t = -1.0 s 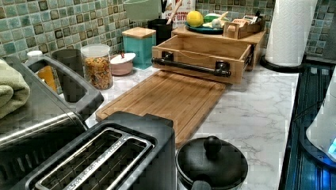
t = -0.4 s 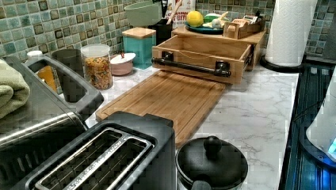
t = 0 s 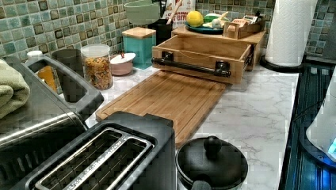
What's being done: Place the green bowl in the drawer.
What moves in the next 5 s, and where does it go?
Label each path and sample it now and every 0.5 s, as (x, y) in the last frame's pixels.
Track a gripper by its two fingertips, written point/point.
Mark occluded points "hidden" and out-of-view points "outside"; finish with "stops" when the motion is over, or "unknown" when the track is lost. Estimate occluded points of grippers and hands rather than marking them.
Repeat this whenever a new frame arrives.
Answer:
green bowl: (142, 12) (168, 15) (186, 17) (191, 21) (192, 33) (199, 50) (201, 54) stops
black robot gripper: (159, 10)/(162, 11) (182, 13)/(185, 15) (198, 18)/(201, 19) (202, 23)/(206, 24) (202, 34)/(205, 35) (208, 50)/(211, 51) (206, 54)/(218, 55) (203, 54)/(224, 57) stops

